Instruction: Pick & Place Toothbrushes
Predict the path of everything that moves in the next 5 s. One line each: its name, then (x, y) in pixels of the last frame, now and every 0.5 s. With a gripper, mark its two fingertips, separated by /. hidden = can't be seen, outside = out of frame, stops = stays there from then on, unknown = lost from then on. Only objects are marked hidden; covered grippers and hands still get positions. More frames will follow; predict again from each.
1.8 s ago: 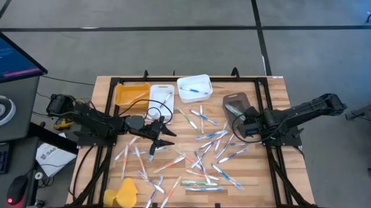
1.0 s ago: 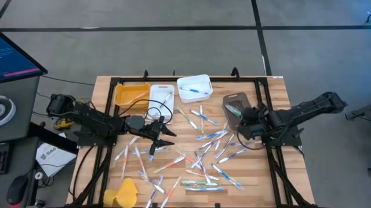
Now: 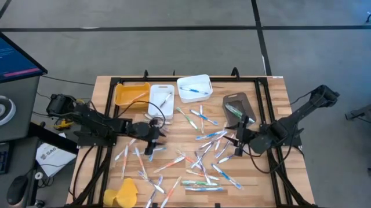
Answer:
gray toothbrush: (155, 127) (155, 127) (155, 127) (155, 127) (155, 127) (156, 128) (156, 128) (157, 127) (159, 118) (163, 101) (166, 94)
robot's left gripper: (166, 136)/(165, 143) (166, 129)/(166, 136) (167, 127)/(168, 134) (169, 128)/(170, 135) (168, 127)/(169, 133) (168, 131)/(168, 133) (168, 133)/(168, 134) (170, 135)/(170, 135) (171, 111)/(171, 111) (168, 88)/(168, 88) (173, 82)/(173, 82)

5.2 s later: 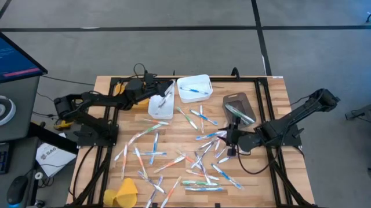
gray toothbrush: (166, 94) (162, 99) stops
robot's left gripper: (173, 81)/(173, 81) (171, 84)/(171, 84) (169, 87)/(169, 87) (169, 87)/(169, 87) (167, 87)/(169, 87) (168, 84)/(171, 85) (179, 109)/(179, 113) (175, 149)/(173, 155) (175, 159)/(173, 165) (173, 153)/(172, 159) (175, 150)/(173, 156)
robot's right gripper: (217, 136)/(218, 130) (217, 137)/(218, 131) (217, 137)/(218, 131) (217, 137)/(218, 131) (217, 137)/(217, 131) (219, 141)/(220, 135) (221, 165)/(219, 159) (214, 166)/(212, 160) stops

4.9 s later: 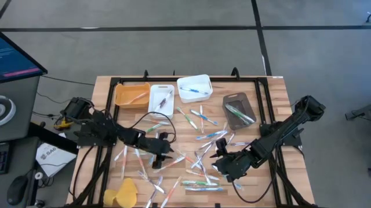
orange toothbrush: (189, 159) (189, 159) (189, 159) (189, 159) (190, 155) (188, 142) (180, 120) (166, 108) (146, 102) (134, 94) (134, 90)
purple toothbrush: (202, 155) (202, 155) (202, 155) (202, 154) (202, 150) (198, 145) (195, 145) stops
purple toothbrush: (202, 167) (202, 167) (202, 167) (203, 166) (205, 159) stops
robot's left gripper: (174, 152)/(173, 158) (176, 148)/(175, 153) (179, 149)/(177, 155) (179, 150)/(178, 154) (178, 150)/(178, 150) (175, 137)/(174, 138) (167, 118)/(167, 119) (150, 109)/(151, 109) (129, 105)/(129, 105) (122, 99)/(122, 99) (124, 97)/(124, 98)

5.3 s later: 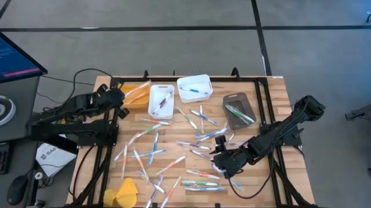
orange toothbrush: (136, 90) (135, 90) (135, 90) (134, 91) (134, 93) (134, 95) (134, 95) (135, 97) stops
robot's left gripper: (123, 97)/(123, 97) (123, 95)/(123, 95) (123, 95)/(124, 96) (123, 96)/(123, 97) (124, 97)/(124, 97) (124, 99)/(125, 100) (124, 98)/(126, 100) (123, 98)/(127, 101) (125, 97)/(129, 101) (151, 107)/(151, 111) (162, 139)/(158, 144)

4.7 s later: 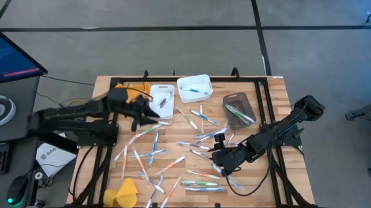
blue toothbrush: (150, 153) (150, 153) (150, 153) (150, 153) (150, 153) (147, 153) (147, 152) (148, 149) (150, 147) (156, 147) (162, 149)
robot's left gripper: (160, 118)/(159, 123) (166, 141)/(163, 147) (171, 141)/(169, 148) (168, 153)/(166, 160) (166, 151)/(164, 157) (163, 147)/(162, 153) (161, 145)/(160, 151) (160, 146)/(160, 149) (164, 145)/(164, 146) (174, 142)/(174, 143) (182, 150)/(181, 151)
robot's right gripper: (209, 158)/(208, 152) (209, 158)/(208, 152) (209, 158)/(208, 152) (210, 158)/(209, 152) (210, 158)/(209, 152) (210, 158)/(209, 152) (210, 158)/(209, 152) (210, 158)/(209, 152) (210, 158)/(209, 152) (205, 160)/(204, 154) (197, 152)/(197, 146)

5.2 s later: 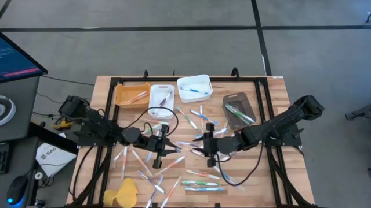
blue toothbrush: (165, 149) (171, 148) (176, 147) (181, 147) (184, 145) (193, 142) (200, 135) (198, 101) (194, 87) (191, 88) (191, 89)
robot's left gripper: (182, 150)/(181, 151) (182, 146)/(182, 147) (192, 148)/(192, 149) (194, 147)/(194, 148) (195, 147)/(194, 149) (195, 148)/(193, 154) (188, 145)/(186, 154) (184, 144)/(183, 151) stops
robot's right gripper: (193, 148)/(193, 142) (188, 148)/(187, 142) (188, 148)/(187, 142) (188, 151)/(187, 145) (188, 151)/(188, 149) (192, 153)/(192, 152) (203, 126)/(203, 126) (199, 91)/(199, 90) (189, 84)/(189, 84) (191, 80)/(192, 80) (192, 85)/(192, 84)

